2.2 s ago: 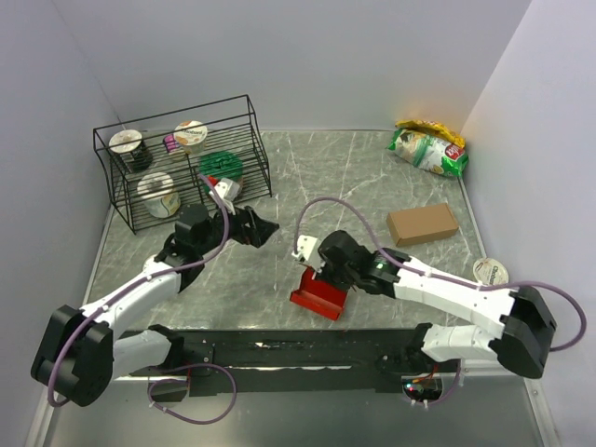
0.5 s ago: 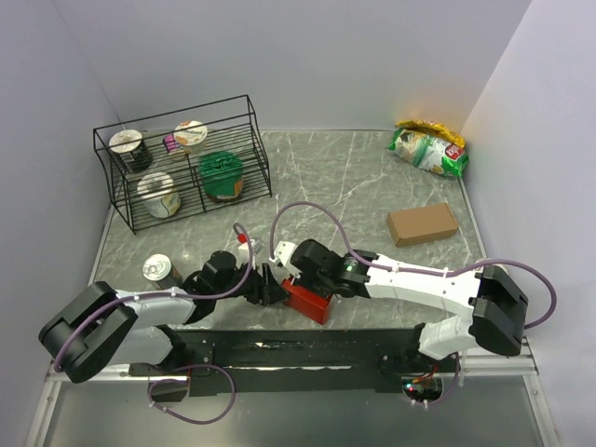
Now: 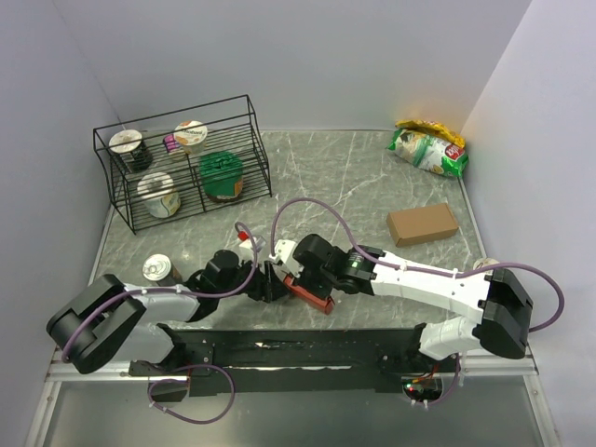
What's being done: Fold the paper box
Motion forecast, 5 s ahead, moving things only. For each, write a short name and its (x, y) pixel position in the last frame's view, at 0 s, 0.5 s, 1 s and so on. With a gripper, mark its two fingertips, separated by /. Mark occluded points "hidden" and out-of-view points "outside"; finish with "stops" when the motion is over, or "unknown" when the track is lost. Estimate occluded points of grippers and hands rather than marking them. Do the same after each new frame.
robot's left gripper: (277, 284)/(290, 289) (271, 269)/(288, 281) (274, 264)/(285, 277) (284, 270)/(289, 281) (288, 275)/(290, 280) (292, 275)/(293, 277) (292, 274)/(294, 276) (287, 276)/(292, 281) (285, 278)/(289, 282) (283, 275)/(290, 281) (285, 271)/(290, 277)

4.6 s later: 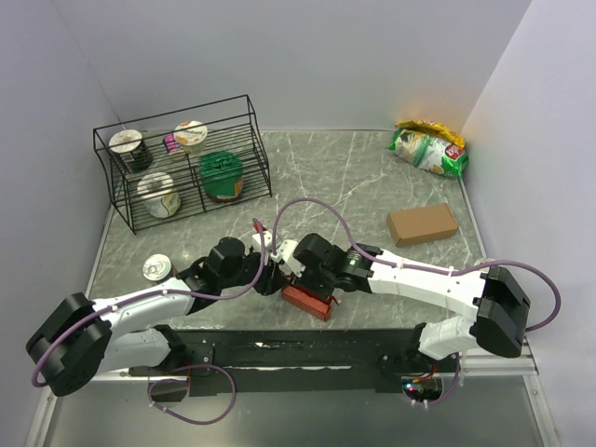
red paper box: (309, 297) (309, 297) (309, 297) (309, 298) (312, 301) (309, 291) (303, 273) (311, 273) (312, 274) (313, 273) (318, 272)
robot's left gripper: (283, 274)/(290, 281) (285, 272)/(290, 277) (288, 275)/(288, 275) (288, 275)/(288, 275) (289, 275)/(289, 275) (286, 269)/(286, 269) (276, 254)/(276, 254) (291, 273)/(291, 273) (298, 290)/(303, 297) (280, 275)/(304, 292) (270, 266)/(294, 266)
robot's right gripper: (313, 289)/(313, 289) (313, 289)/(313, 289) (313, 289)/(313, 289) (311, 293)/(314, 286) (303, 306)/(315, 280) (304, 298)/(320, 269) (302, 244)/(326, 228) (306, 244)/(318, 239) (313, 277)/(322, 274) (309, 274)/(328, 267) (319, 255)/(341, 247)

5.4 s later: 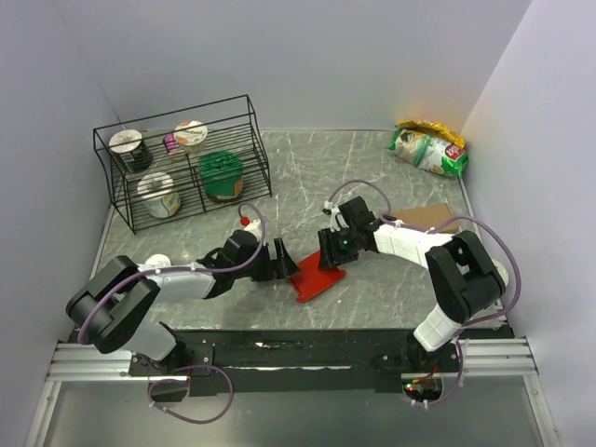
red paper box: (316, 276) (306, 278) (305, 278) (308, 267) (310, 267) (313, 270) (306, 270) (300, 273) (299, 279) (298, 285) (299, 293)
robot's left gripper: (276, 272)/(298, 269) (277, 268)/(297, 263) (258, 273)/(277, 264) (275, 272)/(289, 262) (287, 262)/(295, 257) (295, 262)/(298, 259) (285, 268)/(286, 264) (277, 271)/(278, 266) (266, 287)/(272, 267) (231, 223)/(245, 218) (267, 238)/(274, 248)
robot's right gripper: (319, 268)/(331, 265) (317, 271)/(325, 270) (321, 270)/(326, 271) (329, 268)/(329, 268) (332, 267)/(332, 267) (315, 258)/(336, 244) (302, 296)/(313, 262) (301, 300)/(308, 267) (303, 286)/(304, 275) (310, 298)/(311, 289) (310, 306)/(311, 299)

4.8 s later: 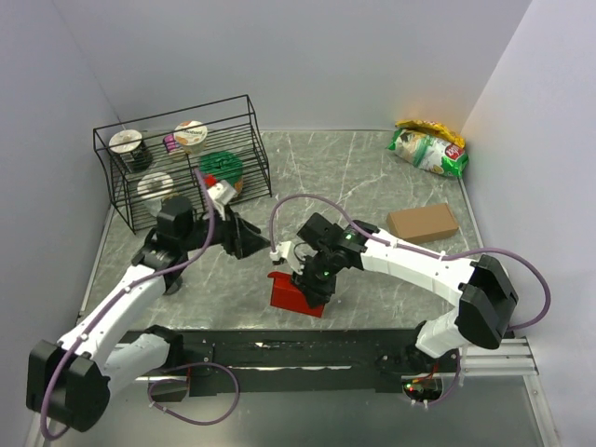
red paper box: (299, 293) (300, 291) (301, 291) (302, 291) (302, 291) (303, 291) (305, 289) (307, 286) (308, 286) (310, 288) (311, 291)
robot's left gripper: (259, 231)/(269, 241) (273, 254)/(278, 261) (275, 260)/(280, 266) (275, 261)/(279, 266) (280, 267)/(283, 270) (281, 267)/(282, 268) (286, 266)/(287, 267) (287, 263)/(287, 263) (288, 263)/(288, 263) (290, 266)/(290, 266) (288, 271)/(288, 271)
robot's right gripper: (310, 306)/(311, 299) (311, 303)/(312, 296) (312, 303)/(313, 296) (312, 304)/(314, 297) (313, 303)/(314, 296) (314, 303)/(316, 296) (317, 299)/(320, 293) (317, 297)/(320, 291) (317, 297)/(320, 291) (320, 299)/(323, 292) (320, 302)/(323, 296)

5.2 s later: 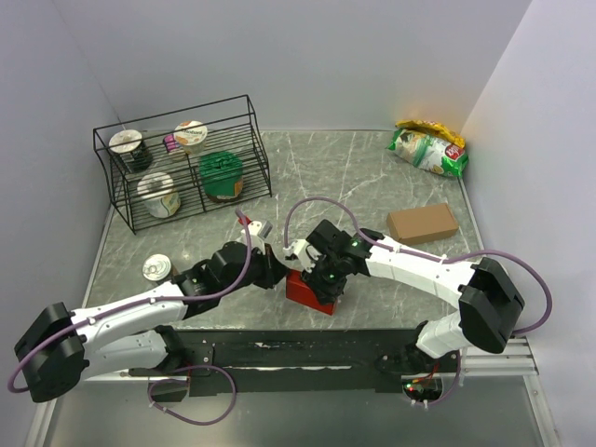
robot's left gripper: (289, 271)/(289, 271) (289, 271)/(289, 271) (291, 277)/(291, 277) (296, 280)/(296, 280) (295, 281)/(295, 281) (292, 280)/(292, 280) (265, 300)/(265, 300) (253, 261)/(275, 268) (287, 259)/(294, 267) (289, 263)/(292, 266) (292, 265)/(292, 265)

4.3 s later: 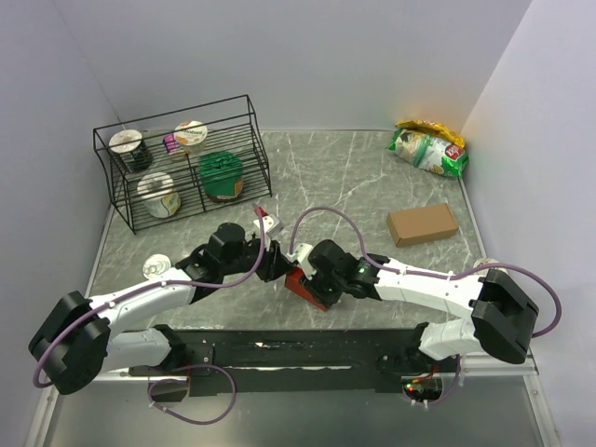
robot's left gripper: (289, 262)/(293, 267) (291, 264)/(292, 265) (293, 266)/(293, 266) (295, 268)/(295, 268) (292, 272)/(292, 272) (293, 273)/(293, 273) (292, 274)/(292, 274) (291, 275)/(291, 275) (291, 278)/(291, 278) (290, 279)/(290, 279) (285, 286)/(285, 286)

